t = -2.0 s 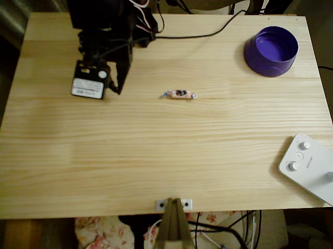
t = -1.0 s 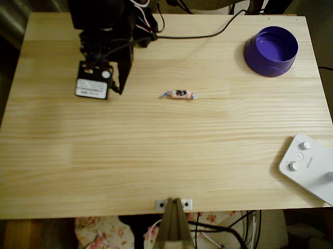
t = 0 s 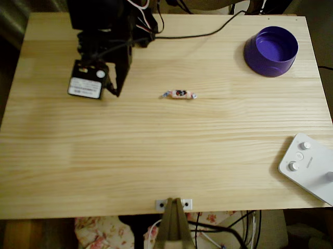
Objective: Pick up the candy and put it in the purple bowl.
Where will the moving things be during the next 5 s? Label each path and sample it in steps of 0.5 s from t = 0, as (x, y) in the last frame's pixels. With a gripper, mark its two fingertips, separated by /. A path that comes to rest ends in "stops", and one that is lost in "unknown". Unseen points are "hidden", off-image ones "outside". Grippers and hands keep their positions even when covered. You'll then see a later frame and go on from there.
gripper: (120, 96)/(120, 96) (120, 97)/(120, 97) (124, 94)/(123, 94) (131, 93)/(130, 93) (170, 78)/(170, 79) (175, 73)/(175, 73) (177, 78)/(176, 80) (184, 75)/(179, 90) (178, 80)/(171, 95) (179, 87)/(171, 101) (177, 86)/(169, 100)

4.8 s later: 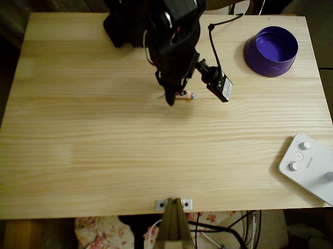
pink wrapped candy: (180, 94) (181, 95) (181, 96) (176, 89) (201, 50) (246, 16) (275, 13) (291, 16) (303, 13) (286, 34) (280, 43)
gripper: (178, 87)/(171, 101) (176, 88)/(168, 101) (176, 92)/(173, 96) (171, 89)/(168, 93) (184, 56)/(181, 61) (236, 14)/(235, 20) (262, 19)/(262, 25) (283, 21)/(284, 27) (296, 14)/(297, 20) (296, 18)/(297, 24) (295, 23)/(298, 34)

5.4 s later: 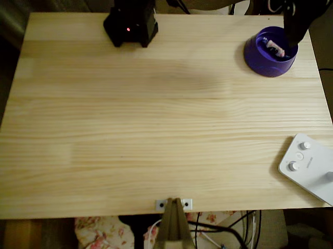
gripper: (290, 36)/(291, 44) (254, 60)/(254, 61) (188, 84)/(187, 85) (151, 101)/(151, 101) (138, 97)/(138, 97) (124, 97)/(124, 97) (123, 95)/(123, 95) stops

